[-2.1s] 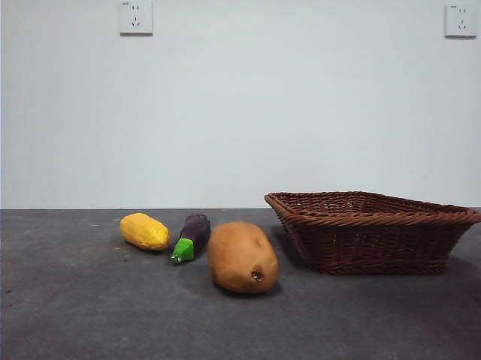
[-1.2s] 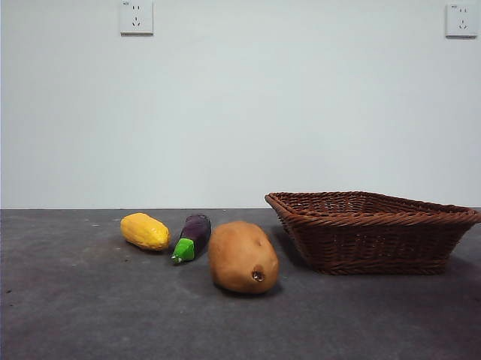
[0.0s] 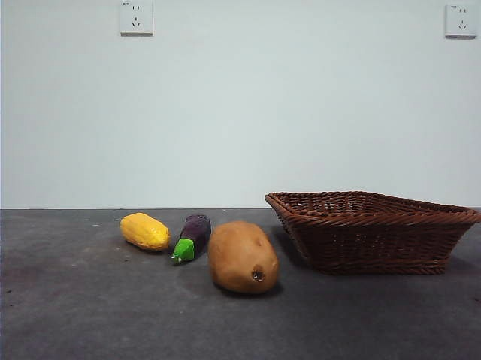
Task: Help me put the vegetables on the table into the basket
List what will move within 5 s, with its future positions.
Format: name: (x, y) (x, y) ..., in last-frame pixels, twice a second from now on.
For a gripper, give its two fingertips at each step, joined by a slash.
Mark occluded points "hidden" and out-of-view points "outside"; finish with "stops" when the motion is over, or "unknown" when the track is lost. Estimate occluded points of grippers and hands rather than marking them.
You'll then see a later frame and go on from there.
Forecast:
yellow corn cob: (144, 231) (144, 231) (144, 231) (144, 231) (144, 231) (144, 231) (144, 231) (133, 232) (187, 125) (252, 84) hidden
brown wicker basket: (372, 232) (372, 232) (372, 232) (372, 232) (372, 232) (374, 224) (372, 187) (377, 165) (389, 166) (337, 157) (338, 83)
left gripper: outside outside (50, 132)/(55, 127) (74, 128)/(79, 123) (98, 166)/(113, 157) (77, 222)/(145, 192) (104, 236)/(169, 216) (119, 236)/(149, 230) (171, 128)/(197, 116) (233, 91)/(268, 75) (214, 93)/(270, 64)
right gripper: outside outside (448, 137)/(475, 149) (396, 173)/(461, 198) (398, 212)/(436, 215) (406, 202)/(418, 202) (400, 165)/(410, 161) (403, 141)/(415, 138) (415, 141)/(425, 137) (362, 126)/(372, 123) (372, 64)/(384, 61)

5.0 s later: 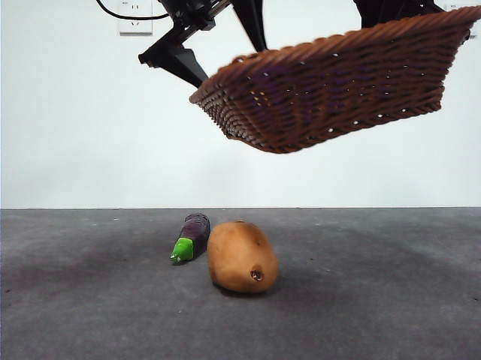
yellow corn cob: hidden hidden (354, 124) (370, 131) (368, 130) (332, 128) (260, 124) (309, 140) (353, 144) stops
purple eggplant with green stem: (192, 237) (192, 237) (192, 237) (192, 237) (192, 237) (192, 237) (192, 237) (192, 237) (192, 237) (191, 237) (200, 214)
brown potato: (243, 257) (243, 257) (243, 257) (242, 257) (240, 231) (270, 142) (332, 78) (357, 133) (396, 137) (396, 137) (391, 136)
brown wicker basket: (337, 81) (378, 107) (420, 119) (431, 124) (430, 123) (402, 119) (349, 111) (384, 124) (422, 130) stops
left gripper: (214, 92)/(269, 65) (188, 103)/(260, 67) (164, 133)/(247, 108) (188, 244)/(275, 227) (206, 245)/(274, 234) (241, 160)/(305, 141) (297, 107)/(370, 72) (233, 99)/(321, 63) (150, 175)/(212, 160) (168, 230)/(224, 221) (192, 207)/(216, 207)
right gripper: (371, 62)/(383, 60) (415, 84)/(427, 81) (468, 95)/(478, 92) (477, 97)/(479, 95) (476, 97)/(479, 95) (444, 90)/(452, 88) (379, 78)/(390, 74) (414, 94)/(425, 89) (458, 97)/(468, 93) stops

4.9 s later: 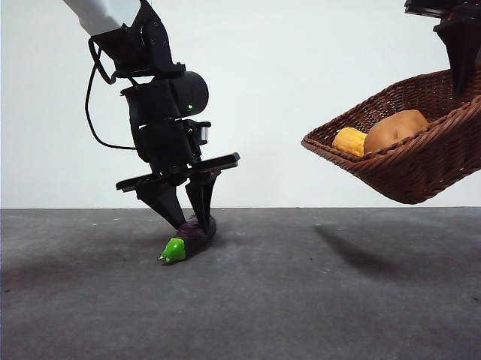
yellow corn cob: (353, 144) hidden hidden hidden (301, 184) (299, 214) (305, 214) stops
purple eggplant with green stem: (189, 238) (274, 41) (303, 48) hidden (348, 178) hidden hidden hidden hidden hidden hidden
brown potato: (396, 137) (356, 126) hidden hidden (334, 189) (332, 219) (340, 221) stops
brown wicker basket: (422, 130) (391, 132) (349, 122) (362, 155) (374, 198) (369, 230) (373, 232) stops
left gripper: (183, 232)/(206, 232) (257, 36)/(290, 25) (273, 60)/(320, 29) (250, 75)/(315, 10) outside outside outside outside outside outside outside
right gripper: (458, 97)/(468, 93) (430, 110)/(442, 108) (387, 100)/(399, 99) (392, 130)/(404, 128) (404, 171)/(416, 170) (398, 206)/(410, 206) (404, 209)/(424, 212) (388, 138)/(449, 164) outside outside outside

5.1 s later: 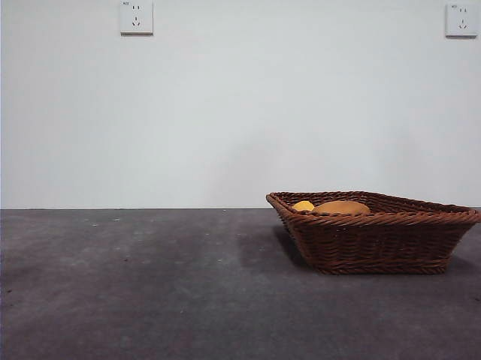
right gripper: outside (464, 19)/(469, 21) (449, 9)/(454, 12) (454, 7)/(459, 10) (470, 2)/(474, 4) outside outside outside outside outside outside

